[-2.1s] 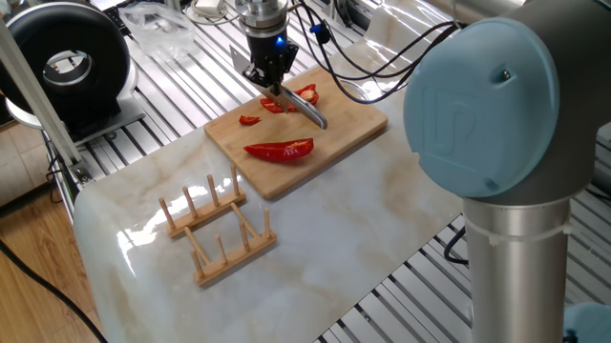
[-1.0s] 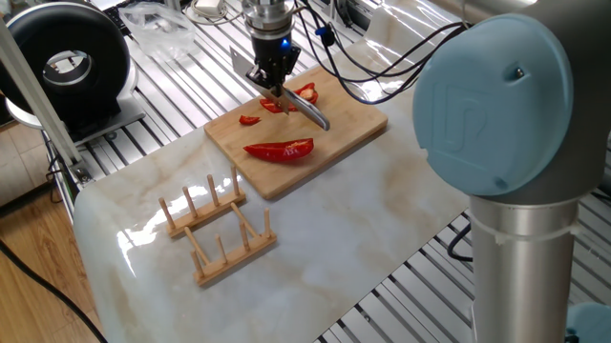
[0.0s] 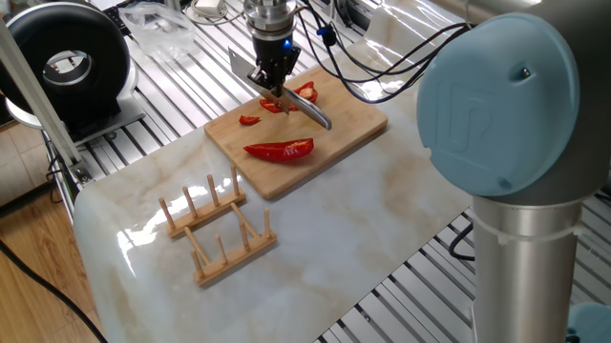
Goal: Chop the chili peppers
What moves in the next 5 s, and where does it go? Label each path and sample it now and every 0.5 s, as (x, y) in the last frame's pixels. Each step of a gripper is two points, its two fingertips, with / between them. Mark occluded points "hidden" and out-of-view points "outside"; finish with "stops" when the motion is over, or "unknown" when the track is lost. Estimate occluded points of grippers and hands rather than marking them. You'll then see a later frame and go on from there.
steel cleaver: (276, 91) (273, 93) (264, 95) (263, 97) (262, 98) (265, 100) (269, 102) (269, 103) (268, 102) (267, 101) (270, 95)
red chili half, cut side up: (290, 97) (286, 99) (278, 105) (277, 106) (276, 106) (279, 108) (286, 111) (288, 111) (289, 111) (291, 111) (296, 110)
gripper: (274, 96)/(275, 95) (272, 96)/(273, 96) (264, 100)/(265, 99) (264, 104)/(265, 104) (267, 105)/(267, 105) (270, 105)/(271, 105) (274, 108)/(274, 108) (277, 108)/(278, 108) (275, 106)/(275, 105) (270, 107)/(270, 107) (272, 102)/(273, 102)

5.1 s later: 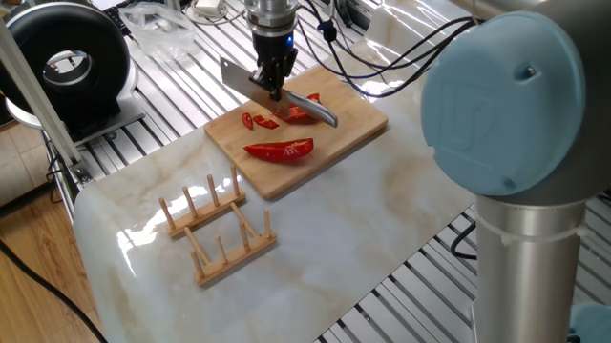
steel cleaver: (271, 93) (281, 85) (285, 88) (290, 91) (293, 93) stops
gripper: (275, 99)/(275, 99) (285, 91)/(285, 91) (291, 94)/(292, 94) (293, 100)/(294, 99) stops

